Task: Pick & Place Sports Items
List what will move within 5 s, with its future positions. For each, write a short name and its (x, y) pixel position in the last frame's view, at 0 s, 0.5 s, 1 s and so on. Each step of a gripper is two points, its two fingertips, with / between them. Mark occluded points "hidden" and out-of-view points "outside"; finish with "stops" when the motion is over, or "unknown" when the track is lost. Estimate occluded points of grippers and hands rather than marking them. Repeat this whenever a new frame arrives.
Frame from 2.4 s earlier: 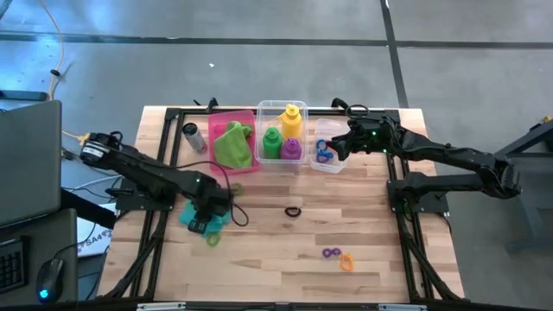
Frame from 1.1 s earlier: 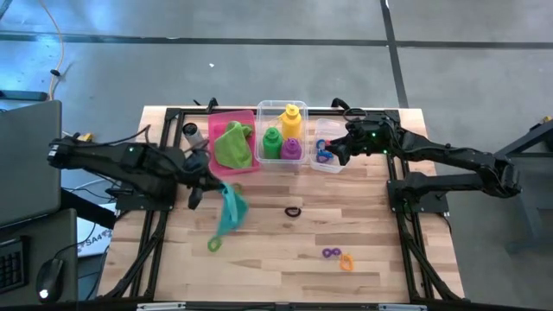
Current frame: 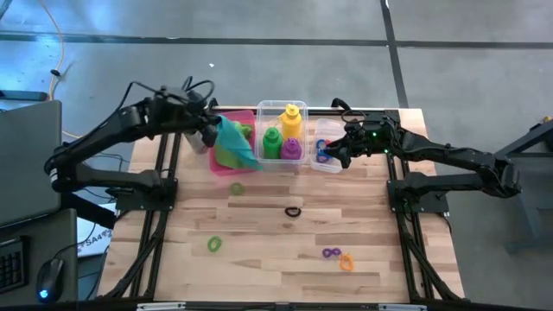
robot's left gripper: (222, 118)/(222, 118) (229, 110)/(229, 110) (230, 113)/(230, 113) (235, 124)/(235, 124) (238, 134)/(238, 134) (238, 131)/(239, 136) (235, 124)/(237, 131) (239, 127)/(240, 135) (252, 141)/(254, 149) (263, 157)/(264, 166) (267, 182)/(266, 193)
robot's right gripper: (323, 151)/(326, 146) (323, 148)/(327, 144) (323, 148)/(327, 144) (323, 148)/(327, 144) (323, 146)/(328, 142) (323, 146)/(328, 142) (323, 146)/(328, 142) (322, 148)/(325, 144) (324, 154)/(325, 148) (331, 166)/(331, 158) (331, 181)/(331, 171)

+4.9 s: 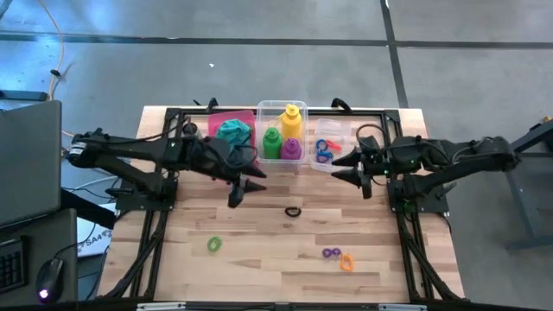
black hair tie: (293, 212) (293, 212) (293, 212) (293, 212) (293, 212) (293, 212) (293, 212) (292, 212) (291, 211) hidden (307, 206)
robot's left gripper: (267, 177)/(266, 188) (265, 192)/(264, 204) stops
robot's right gripper: (331, 175)/(332, 165) (327, 213)/(325, 201) (317, 221)/(316, 210) (304, 217)/(305, 207) (296, 216)/(298, 206) (292, 215)/(294, 206) (290, 209)/(292, 199) (289, 213)/(292, 204) (290, 213)/(291, 208) (297, 217)/(297, 217) (306, 203)/(306, 203)

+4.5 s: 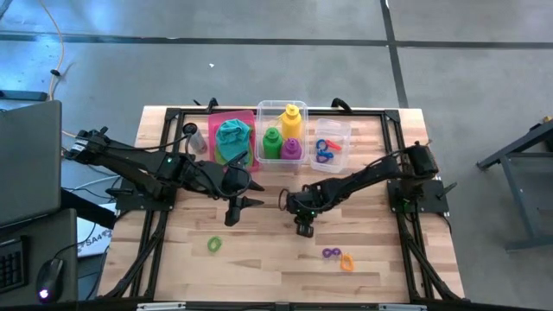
black hair tie: hidden (307, 206) (320, 177) (327, 160) (330, 152) stops
robot's left gripper: (264, 191)/(264, 203) (264, 191)/(264, 203) (265, 190)/(264, 202) (266, 183)/(266, 195) (267, 174)/(268, 185) (267, 171)/(268, 182) (267, 171)/(268, 182) (267, 171)/(268, 183) (267, 172)/(268, 184) (265, 194)/(263, 206) (249, 215)/(246, 227)
robot's right gripper: (297, 217)/(297, 217) (306, 203)/(306, 203) (323, 174)/(323, 174) (329, 148)/(330, 148) (332, 139)/(332, 139) (330, 139)/(332, 136) (329, 139)/(333, 135) (333, 156)/(334, 150) (336, 183)/(336, 176) (337, 213)/(335, 204) (337, 242)/(335, 233)

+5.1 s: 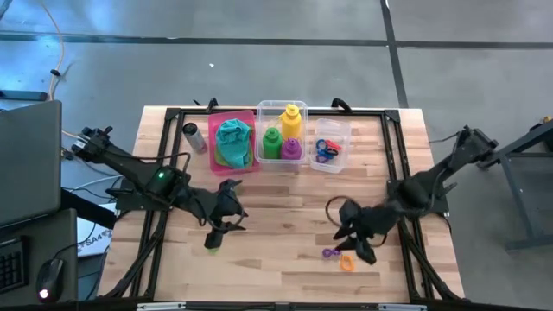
purple twisted hair tie: (332, 252) (332, 252) (332, 252) (332, 252) hidden hidden hidden hidden hidden (332, 205) (329, 184)
robot's left gripper: (248, 216)/(246, 229) (248, 217)/(246, 229) (252, 206)/(251, 218) (252, 207)/(251, 219) (252, 207)/(251, 219) (251, 207)/(250, 219) (251, 208)/(250, 220) (251, 208)/(250, 220) (252, 207)/(251, 219) stops
robot's right gripper: (337, 250)/(336, 240) (345, 261)/(344, 251) (344, 258)/(343, 248) (340, 259)/(339, 249) (335, 259)/(334, 250) (332, 259)/(333, 249) (330, 254)/(331, 248) (329, 252)/(329, 251) (331, 234)/(331, 234) (331, 214)/(331, 213) (328, 189)/(328, 188)

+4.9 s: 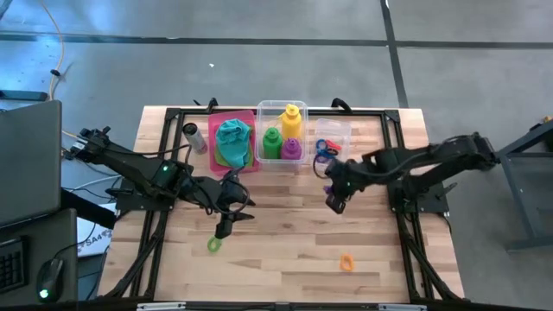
purple twisted hair tie: (330, 189) (327, 163) (328, 148) (327, 146) (324, 146) stops
robot's left gripper: (255, 206)/(254, 218) (256, 201)/(256, 213) (256, 201)/(256, 213) (257, 201)/(257, 213) (257, 201)/(257, 213) (256, 201)/(257, 213) (256, 201)/(257, 213) (256, 201)/(257, 213) (256, 202)/(256, 214) (255, 196)/(253, 208) (255, 177)/(256, 188)
robot's right gripper: (328, 193)/(328, 192) (326, 170)/(326, 170) (329, 144)/(329, 144) (328, 135)/(329, 135) (327, 137)/(329, 135) (326, 138)/(329, 135) (331, 133)/(334, 130) (332, 151)/(333, 146) (330, 182)/(331, 176) (337, 213)/(336, 207) (356, 252)/(353, 244)

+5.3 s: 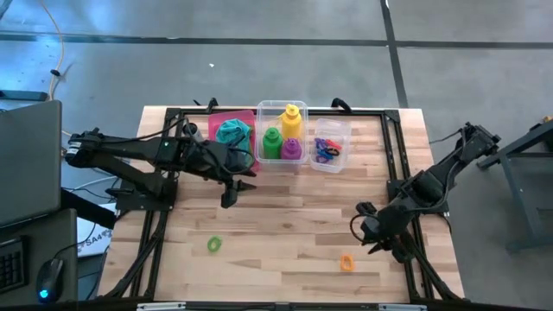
orange hair tie: (347, 262) (347, 262) hidden hidden hidden hidden hidden (339, 251) (334, 233) (328, 214) (325, 203)
robot's left gripper: (256, 176)/(256, 187) (257, 175)/(258, 186) (257, 175)/(258, 186) (257, 175)/(258, 186) (257, 175)/(258, 186) (257, 175)/(258, 186) (258, 175)/(258, 186) (258, 175)/(258, 186) (258, 175)/(258, 186) (258, 175)/(258, 186) (260, 164)/(261, 175)
robot's right gripper: (370, 254)/(365, 247) (365, 255)/(359, 248) (355, 263)/(349, 258) (347, 268)/(341, 264) (345, 266)/(340, 262) (342, 263)/(341, 263) (342, 261)/(342, 261) (335, 251)/(335, 251) (330, 238)/(330, 238) (326, 216)/(326, 216) (326, 189)/(326, 189)

